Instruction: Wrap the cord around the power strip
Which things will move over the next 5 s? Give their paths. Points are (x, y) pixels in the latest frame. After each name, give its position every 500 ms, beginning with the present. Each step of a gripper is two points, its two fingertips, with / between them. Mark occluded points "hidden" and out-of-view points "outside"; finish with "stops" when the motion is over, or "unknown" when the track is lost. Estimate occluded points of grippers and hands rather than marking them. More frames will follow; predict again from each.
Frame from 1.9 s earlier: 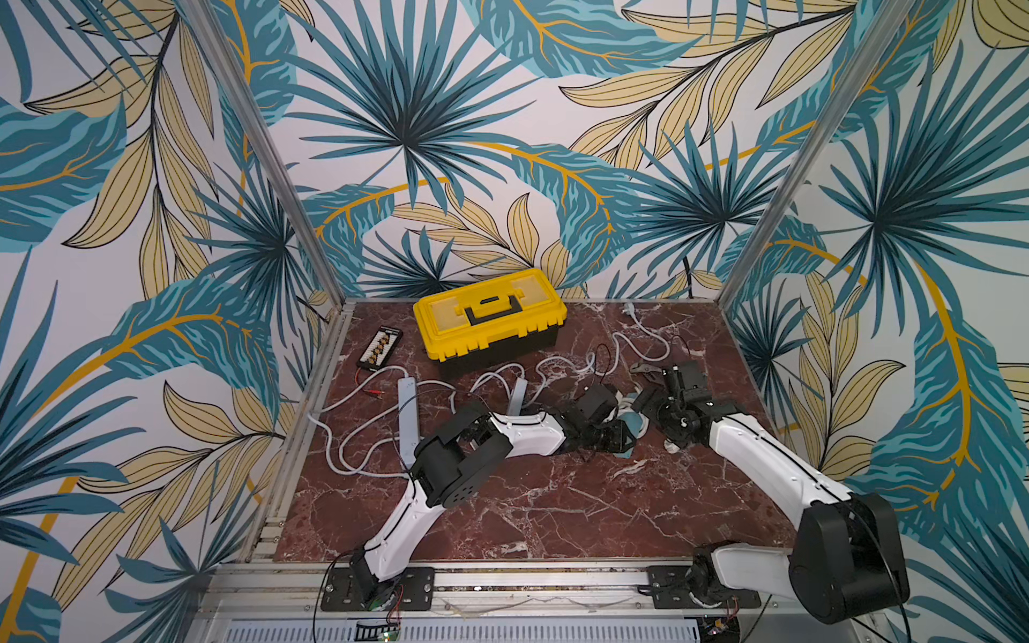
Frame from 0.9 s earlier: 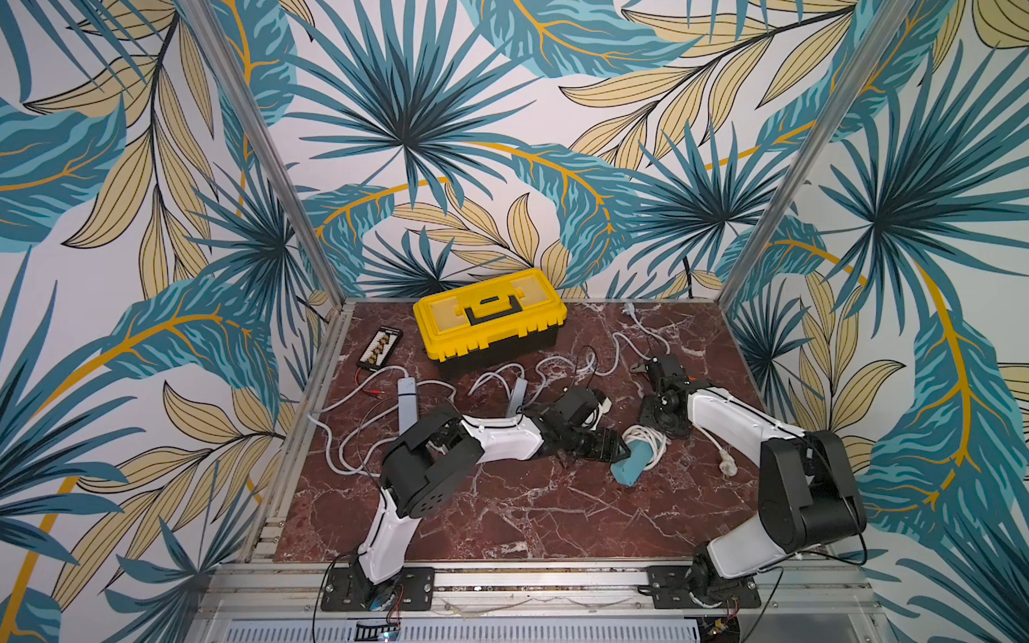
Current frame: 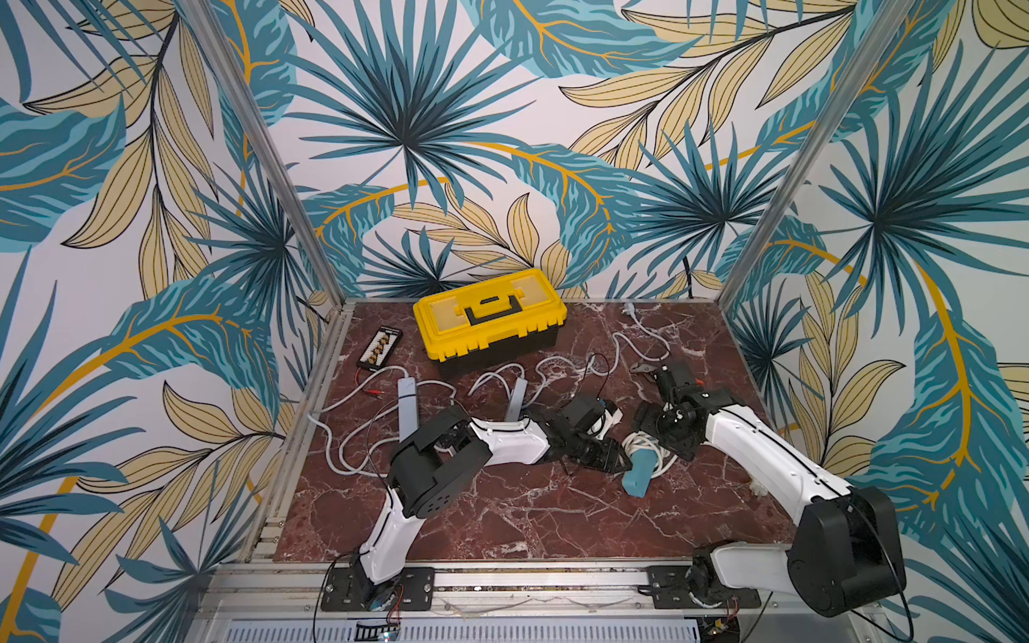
white power strip: (513, 413) (513, 413) (513, 413) hidden hidden (513, 413) (513, 413) (525, 376) (542, 372) stops
teal power strip with coiled white cord: (643, 465) (649, 462) (665, 453) stops
robot's left gripper: (617, 465)/(632, 468) (614, 465)/(629, 468) (583, 438)/(599, 441) (546, 411)/(571, 422) (465, 381)/(503, 387) (446, 408)/(447, 408) (445, 409)/(460, 407) (448, 387)/(470, 385) (509, 391)/(529, 389) (533, 399)/(550, 397) (526, 391)/(541, 383)
robot's right gripper: (636, 428)/(672, 448) (632, 439)/(663, 448) (656, 432)/(685, 432) (654, 424)/(696, 423) (625, 399)/(661, 404) (525, 388)/(556, 394) (512, 393)/(531, 397) (512, 360)/(522, 363) (541, 339)/(547, 339) (549, 336)/(553, 339) (549, 335)/(551, 337)

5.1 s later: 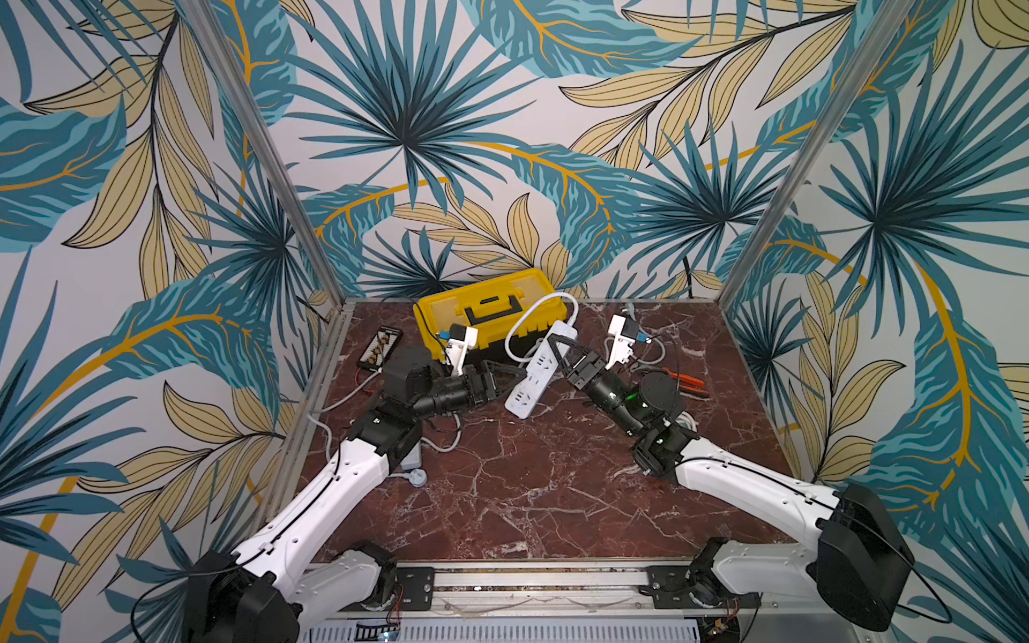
white power strip: (540, 370) (545, 368) (544, 366) (541, 362) (540, 352) (537, 343) (529, 335) (524, 340) (518, 361) (532, 376) (542, 352)
robot's left gripper: (512, 383)/(526, 375) (523, 403)/(535, 398) (532, 396)/(543, 392) (540, 388)/(545, 386) (540, 373)/(545, 371) (537, 375)/(542, 373) (534, 364)/(538, 360) (505, 346)/(510, 343) (478, 362)/(488, 367) (523, 411)/(526, 422) (526, 370)/(531, 382)
robot's right gripper: (551, 336)/(553, 338) (557, 334)/(559, 337) (553, 336)/(555, 339) (567, 337)/(573, 344) (557, 372)/(584, 360) (521, 358)/(543, 340) (508, 362)/(526, 344) (545, 355)/(547, 354) (564, 339)/(566, 337) (562, 293)/(564, 289) (541, 324)/(557, 312)

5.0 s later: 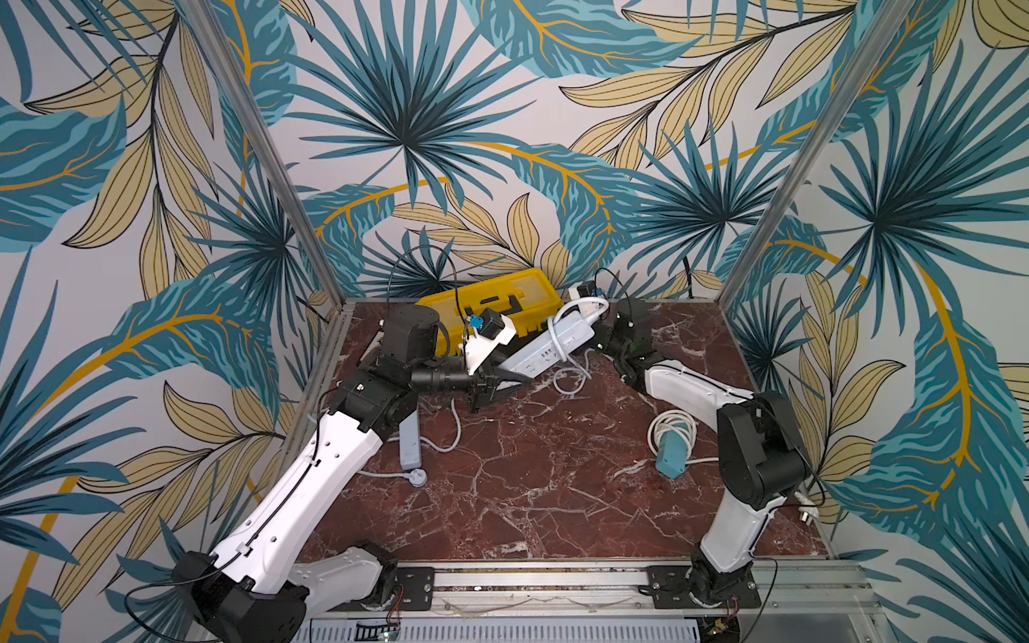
white power strip: (542, 352) (511, 302) (471, 313) (539, 405) (550, 368) (548, 328) (494, 319) (508, 366) (530, 391) (535, 383) (543, 378)
white power cord with round plug: (579, 344) (572, 323) (555, 357) (579, 368) (587, 376) (568, 362) (549, 386) (563, 399) (577, 393) (583, 378) (588, 367)
robot's left gripper: (526, 370)/(531, 382) (500, 327)/(509, 334) (455, 338)/(466, 343) (520, 416)/(525, 427) (531, 384)/(536, 396) (529, 351)/(537, 361) (458, 326)/(470, 330) (486, 383)/(495, 391) (523, 423)/(527, 434) (512, 382)/(519, 392) (517, 381)/(524, 390)
robot's right gripper: (541, 324)/(557, 312) (530, 354)/(531, 353) (534, 375)/(535, 373) (558, 305)/(558, 303) (540, 339)/(549, 328) (518, 349)/(531, 341) (537, 384)/(549, 370) (548, 359)/(553, 338) (558, 325)/(564, 307) (568, 331)/(581, 318) (597, 296)/(611, 279)

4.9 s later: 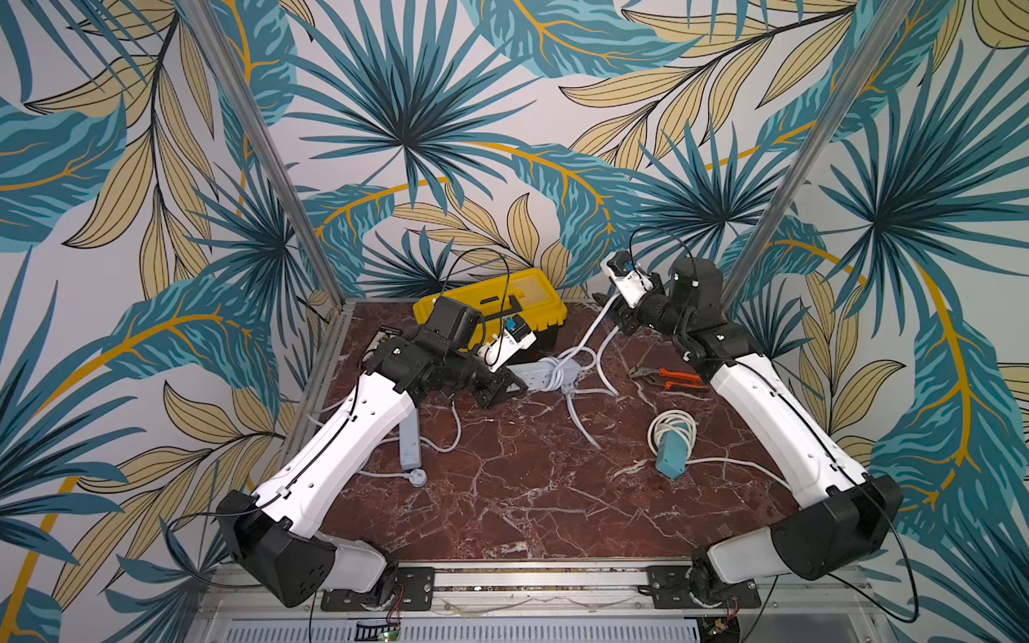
white power strip: (539, 376) (559, 387) (543, 362) (535, 340) (531, 330) (546, 353) (550, 352) (540, 326) (527, 311) (517, 321) (529, 380)
white power cord with round plug: (587, 367) (595, 368) (593, 384) (592, 365) (593, 355) (601, 372) (593, 380) (571, 373) (555, 364) (556, 363) (583, 376)
robot's left gripper: (518, 381)/(525, 390) (543, 396)/(547, 405) (527, 370)/(532, 374) (516, 341)/(524, 342) (512, 335)/(519, 334) (529, 351)/(536, 351) (534, 369)/(541, 369) (520, 328)/(528, 330) (522, 325)/(530, 327) (494, 319)/(504, 321) (514, 386)/(522, 391)
robot's right gripper: (595, 295)/(610, 280) (567, 290)/(577, 273) (559, 340)/(576, 328) (570, 318)/(590, 316) (605, 326)/(631, 325) (603, 299)/(630, 294) (592, 298)/(619, 288) (609, 361)/(636, 359) (558, 383)/(579, 382) (558, 387)/(560, 385) (582, 323)/(583, 321)

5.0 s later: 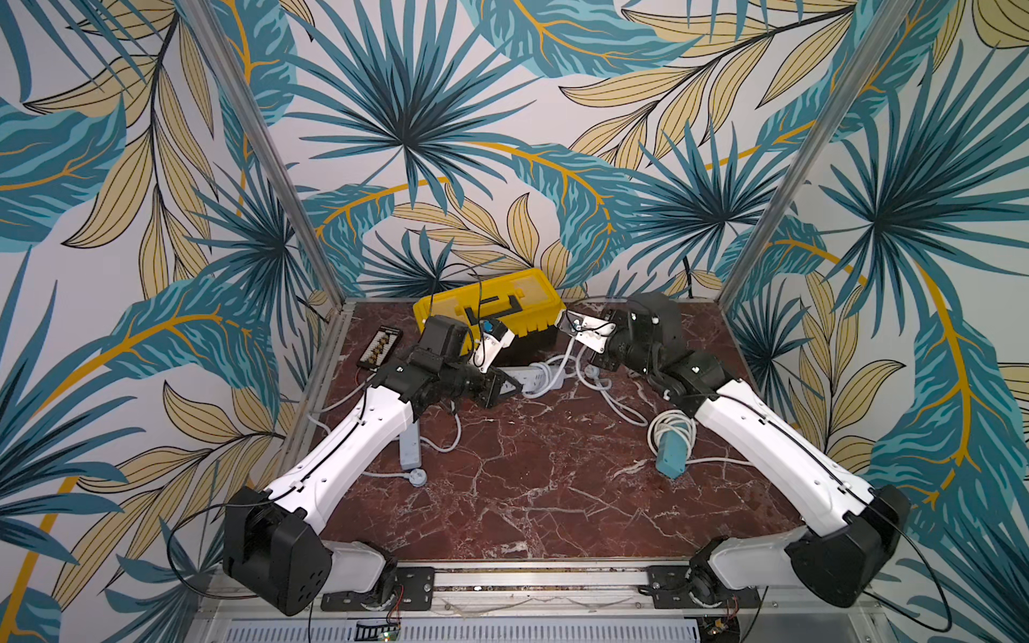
white power strip: (527, 379) (547, 391) (542, 347) (535, 330) (525, 310) (514, 313) (529, 362) (546, 398) (544, 398) (548, 378) (548, 328)
white power cord with round plug: (582, 376) (595, 378) (592, 350) (579, 345) (560, 339) (543, 345) (563, 365) (582, 388) (578, 386) (578, 373) (578, 335)
robot's left gripper: (512, 383)/(521, 388) (531, 398)/(536, 402) (525, 356)/(529, 358) (517, 335)/(522, 335) (515, 328)/(520, 327) (496, 314)/(504, 314) (511, 369)/(519, 375) (524, 403)/(530, 410) (521, 399)/(529, 406) (543, 394)/(549, 400) (533, 339)/(537, 341)
robot's right gripper: (581, 326)/(582, 323) (565, 323)/(566, 321) (557, 349)/(573, 336) (569, 345)/(590, 332) (567, 357)/(575, 350) (545, 395)/(546, 393) (581, 342)/(582, 339) (589, 321)/(590, 318) (602, 318)/(603, 315) (578, 315)/(579, 311) (570, 334)/(580, 325)

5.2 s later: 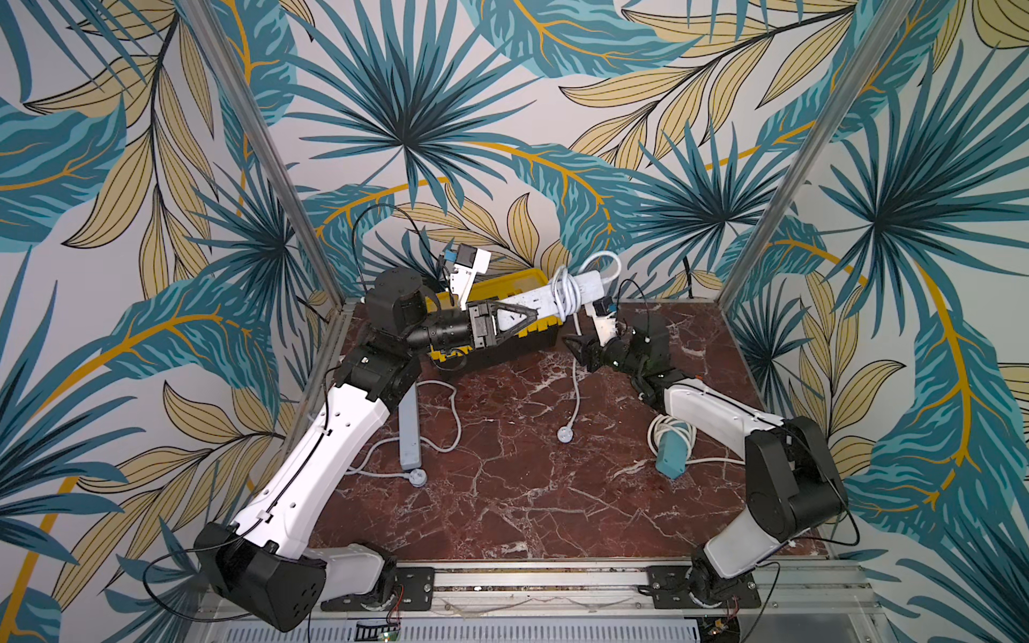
white power strip: (547, 301) (511, 278) (499, 332) (544, 386) (562, 370) (542, 317) (500, 294) (525, 349) (556, 394) (569, 400) (574, 373)
white power cord with round plug: (577, 313) (542, 322) (542, 354) (574, 378) (594, 361) (567, 312) (526, 297) (549, 349) (584, 389) (600, 395) (609, 375)
robot's left gripper: (529, 312)/(534, 313) (496, 293)/(503, 292) (483, 338)/(494, 343) (535, 403)/(542, 411) (543, 368)/(547, 373) (540, 325)/(546, 327) (485, 303)/(495, 303) (511, 352)/(520, 359) (543, 401)/(547, 408) (548, 402)/(549, 410) (553, 370)/(556, 375)
robot's right gripper: (562, 338)/(574, 330) (547, 380)/(549, 379) (576, 355)/(577, 353) (591, 319)/(592, 317) (569, 322)/(580, 309) (550, 340)/(560, 336) (550, 380)/(551, 379) (565, 371)/(566, 369) (580, 344)/(581, 339) (584, 365)/(594, 345) (582, 356)/(590, 347)

